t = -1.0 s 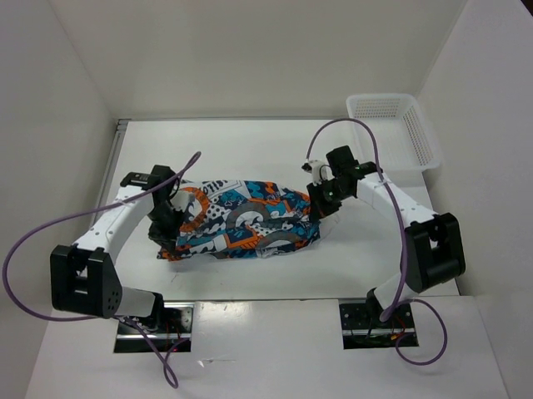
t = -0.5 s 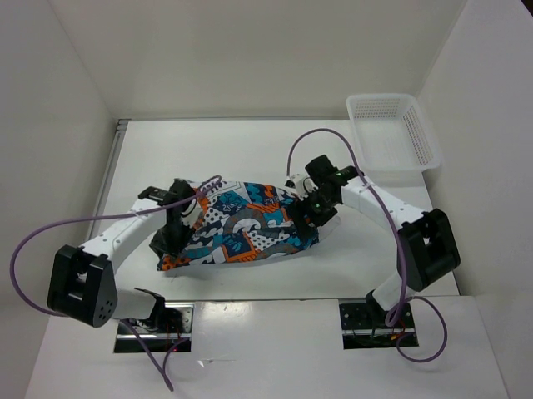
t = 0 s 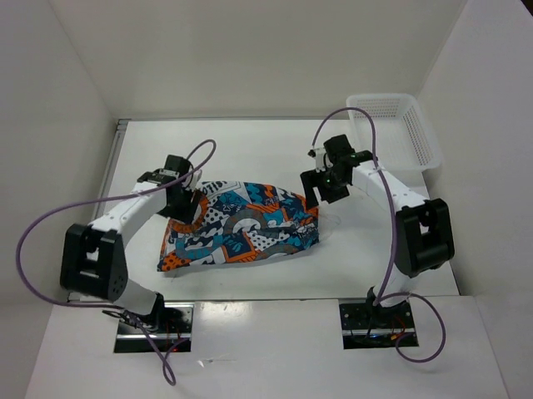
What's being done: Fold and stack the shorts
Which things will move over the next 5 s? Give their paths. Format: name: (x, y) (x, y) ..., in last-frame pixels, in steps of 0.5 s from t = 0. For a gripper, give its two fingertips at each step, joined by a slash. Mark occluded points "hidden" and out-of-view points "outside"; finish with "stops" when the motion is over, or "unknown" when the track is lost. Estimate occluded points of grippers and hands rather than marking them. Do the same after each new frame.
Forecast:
colorful patterned shorts: (238, 224) (238, 224) (237, 226) (255, 210) (263, 213) (278, 204) (275, 197) (271, 194) (271, 187) (278, 180) (274, 188)
robot's left gripper: (168, 216)/(188, 222) (164, 231)/(185, 238) (165, 230)/(185, 237) (172, 200)/(193, 207) (224, 194)/(242, 205) (259, 190)/(275, 202) (274, 186)/(289, 197) (266, 173)/(283, 184) (215, 177)/(235, 183) (236, 195)/(238, 196) (243, 197)/(246, 198)
robot's right gripper: (307, 208)/(327, 202) (302, 213)/(322, 212) (306, 210)/(306, 210) (321, 182)/(321, 182) (327, 185)/(327, 185) (319, 171)/(319, 171) (300, 153)/(300, 153) (297, 159)/(297, 159) (308, 150)/(308, 150) (304, 140)/(304, 140) (260, 163)/(262, 162)

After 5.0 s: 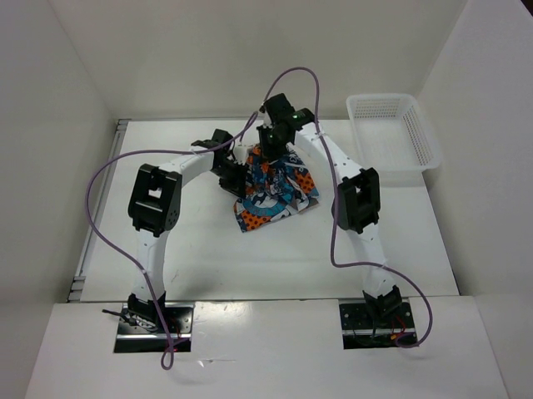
colorful patterned shorts: (274, 188) (268, 186) (266, 186) (266, 186) (259, 186) stops
robot's left gripper: (243, 197)/(246, 198) (235, 193)/(238, 193) (229, 191)/(236, 192) (217, 187)/(228, 188) (219, 147)/(231, 150) (236, 161)/(247, 164) (243, 172)/(251, 175) (233, 174)/(243, 178) (231, 156)/(249, 163) (191, 164)/(215, 170) (124, 193)/(152, 189)
robot's right gripper: (260, 163)/(262, 162) (238, 165)/(253, 162) (263, 159)/(263, 159) (264, 182)/(264, 182) (251, 203)/(251, 203) (254, 179)/(254, 179) (282, 195)/(282, 195) (287, 214)/(287, 214) (275, 189)/(275, 188) (302, 181)/(323, 172) (340, 187)/(366, 177)

